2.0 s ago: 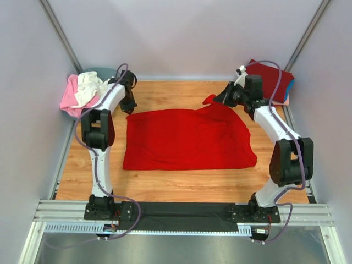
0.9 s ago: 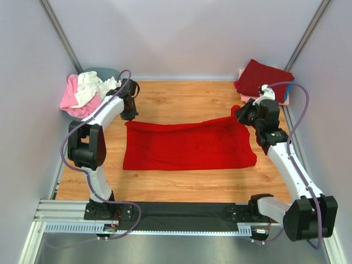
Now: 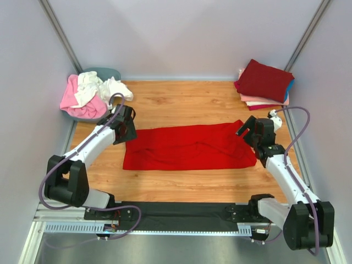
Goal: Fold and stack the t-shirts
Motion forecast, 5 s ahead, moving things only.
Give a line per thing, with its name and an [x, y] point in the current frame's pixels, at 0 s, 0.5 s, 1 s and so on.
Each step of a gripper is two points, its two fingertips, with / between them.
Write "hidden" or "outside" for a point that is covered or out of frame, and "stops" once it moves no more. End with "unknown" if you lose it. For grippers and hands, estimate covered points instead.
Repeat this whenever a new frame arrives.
bright red t-shirt: [191, 147] [191, 147] [185, 143] [179, 140] [179, 140] [179, 140] [179, 140] [179, 139] [180, 139] [182, 138] [185, 135]
robot's left gripper: [121, 141]/[133, 138] [138, 142]/[148, 141] [147, 156]/[156, 156] [161, 179]/[174, 180] [151, 150]/[167, 151] [138, 159]/[153, 158] [140, 172]/[154, 171] [139, 182]/[151, 181] [152, 188]/[162, 187] [159, 188]/[159, 188] [163, 180]/[163, 180]
robot's right gripper: [238, 130]/[252, 139] [220, 135]/[232, 142] [198, 102]/[208, 109] [167, 88]/[175, 94] [184, 73]/[195, 77] [200, 160]/[210, 162] [192, 190]/[200, 190] [193, 191]/[193, 191] [198, 189]/[198, 189] [201, 188]/[201, 188] [210, 181]/[210, 181]

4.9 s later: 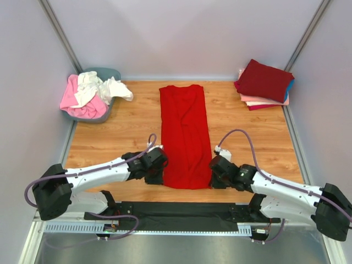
bright red t-shirt: [185, 137] [185, 124] [186, 121] [186, 118] stops
robot's left gripper: [162, 183]/[162, 183] [164, 161]/[164, 161] [163, 139]/[163, 139] [162, 129]/[162, 129] [162, 124]/[162, 124] [146, 111]/[158, 109] [151, 129]/[159, 129] [143, 131]/[152, 131] [146, 139]/[157, 139] [157, 143]/[166, 142] [156, 149]/[165, 148]
robot's right gripper: [210, 184]/[210, 184] [210, 155]/[210, 155] [208, 133]/[208, 133] [206, 118]/[206, 118] [203, 115]/[203, 115] [204, 102]/[217, 104] [186, 116]/[190, 117] [176, 116]/[179, 117] [194, 104]/[203, 105] [206, 131]/[215, 134] [205, 140]/[208, 142]

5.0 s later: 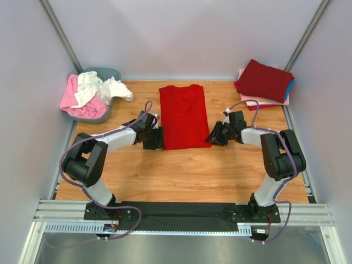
bright red t-shirt: [185, 118] [185, 118] [184, 118] [184, 118] [184, 118] [184, 123] [183, 135] [183, 133] [182, 127] stops
robot's left gripper: [156, 149]/[165, 148] [158, 147]/[165, 147] [161, 147]/[166, 146] [160, 147]/[165, 147] [162, 148]/[162, 148] [162, 154]/[162, 154] [156, 168]/[156, 168] [157, 148]/[157, 148] [155, 123]/[156, 123] [147, 120]/[163, 118] [147, 120]/[161, 118]
robot's right gripper: [205, 140]/[208, 142] [205, 142]/[209, 144] [206, 144]/[208, 145] [205, 143]/[208, 145] [206, 145]/[207, 146] [207, 150]/[207, 150] [208, 160]/[208, 160] [211, 150]/[211, 150] [207, 120]/[208, 121] [200, 110]/[214, 117] [197, 102]/[205, 105]

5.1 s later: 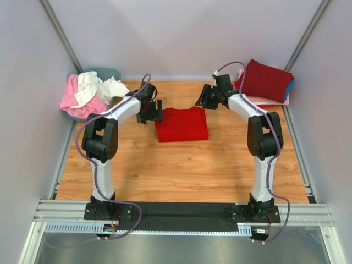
robot's left gripper: [147, 123]/[161, 122] [149, 123]/[161, 122] [156, 122]/[156, 122] [156, 120]/[156, 120] [157, 110]/[157, 110] [161, 101]/[161, 101] [164, 104]/[164, 104] [154, 95]/[166, 96] [161, 112]/[161, 112] [170, 125]/[170, 125] [167, 127]/[167, 127]
robot's right gripper: [196, 104]/[203, 106] [195, 111]/[201, 113] [197, 113]/[197, 113] [198, 109]/[198, 109] [199, 105]/[199, 105] [200, 104]/[200, 104] [202, 106]/[202, 106] [202, 103]/[213, 107] [193, 108]/[193, 108] [181, 130]/[181, 130] [183, 130]/[183, 130]

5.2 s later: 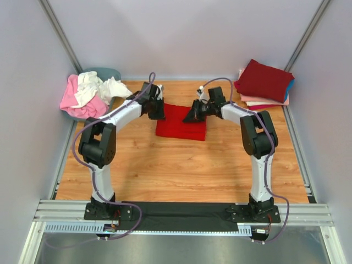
bright red t-shirt: [181, 122] [181, 122] [181, 121] [181, 120] [181, 121] [181, 121] [181, 121] [184, 119] [201, 99] [216, 81] [246, 70]
robot's left gripper: [166, 119]/[166, 119] [164, 120]/[164, 120] [165, 132]/[165, 132] [163, 131]/[163, 131] [155, 115]/[163, 116] [124, 128]/[137, 128] [116, 145]/[129, 146] [114, 146]/[127, 147] stops
robot's right gripper: [183, 121]/[183, 121] [187, 130]/[187, 130] [194, 138]/[194, 138] [193, 139]/[194, 140] [195, 108]/[204, 111] [203, 112]/[214, 117] [198, 111]/[205, 116] [201, 114]/[201, 114] [211, 86]/[211, 86] [225, 67]/[225, 67] [253, 57]/[253, 57]

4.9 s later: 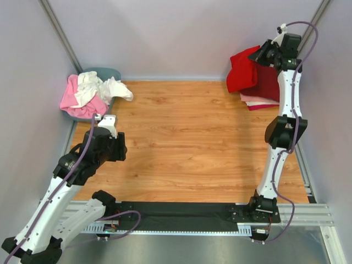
bright red t-shirt: [244, 70] [259, 69] [263, 74] [263, 75] stops
robot's left gripper: [114, 148]/[127, 149] [116, 148]/[128, 149] [117, 148]/[129, 149] [117, 149]/[129, 149] [117, 148]/[128, 149] [115, 148]/[126, 149] [110, 149]/[122, 149] [112, 148]/[124, 149] [113, 148]/[125, 149] [111, 148]/[124, 148] [108, 128]/[128, 126]
robot's right gripper: [250, 57]/[250, 57] [278, 58]/[278, 58] [284, 70]/[284, 70] [288, 72]/[289, 72] [291, 76]/[294, 78] [287, 83]/[298, 91] [292, 97]/[299, 108] [305, 74]/[304, 89] [165, 94]/[176, 96] [170, 167]/[182, 162] [196, 157]/[212, 152]

